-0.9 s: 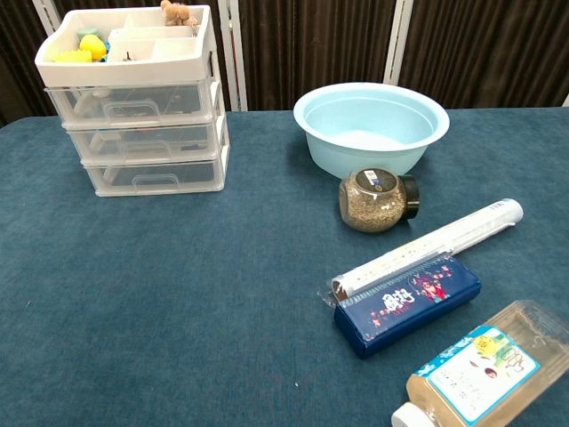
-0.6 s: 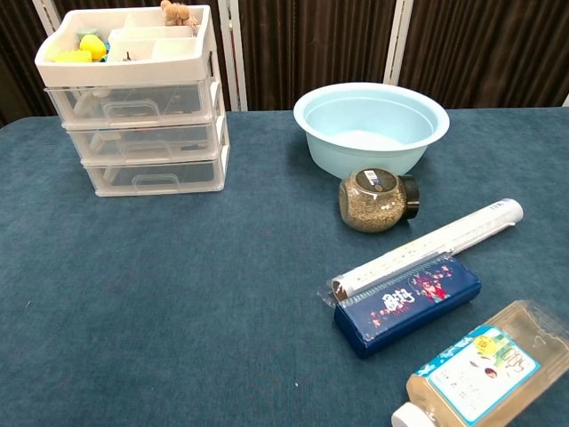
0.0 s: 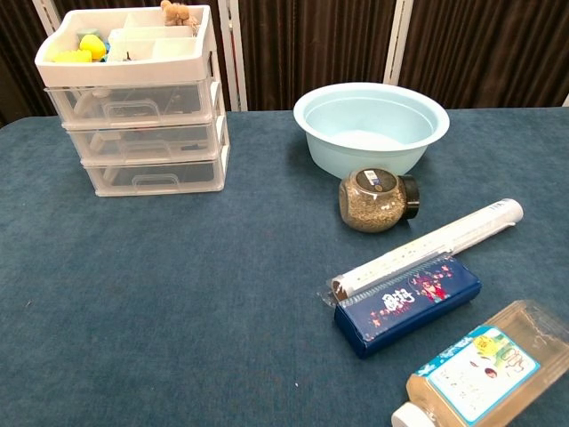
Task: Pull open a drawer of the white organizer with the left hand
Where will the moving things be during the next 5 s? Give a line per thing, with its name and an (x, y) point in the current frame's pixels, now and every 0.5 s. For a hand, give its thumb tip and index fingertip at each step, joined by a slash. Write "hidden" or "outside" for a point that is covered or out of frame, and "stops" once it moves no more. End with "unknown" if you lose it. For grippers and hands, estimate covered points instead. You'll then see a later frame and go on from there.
left robot hand: outside (0, 147)/(28, 126) (95, 135)/(124, 121) (107, 131)/(129, 117) (123, 131)/(140, 118) (137, 129)/(159, 122) (125, 138)/(153, 132) (110, 111)/(145, 101) (94, 85)/(130, 72) (79, 89)/(113, 78) (69, 106)/(100, 109)

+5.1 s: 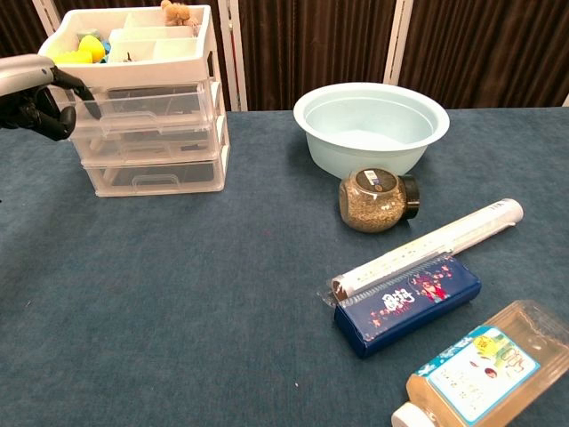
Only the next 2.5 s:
clear plastic drawer: (132, 104) (129, 112) (125, 122) (122, 129) stops
left robot hand: (69, 109)/(100, 118) (71, 105)/(96, 127) (60, 119)/(88, 141) (51, 125)/(83, 146) (48, 135)/(82, 124) (28, 184)/(61, 77)

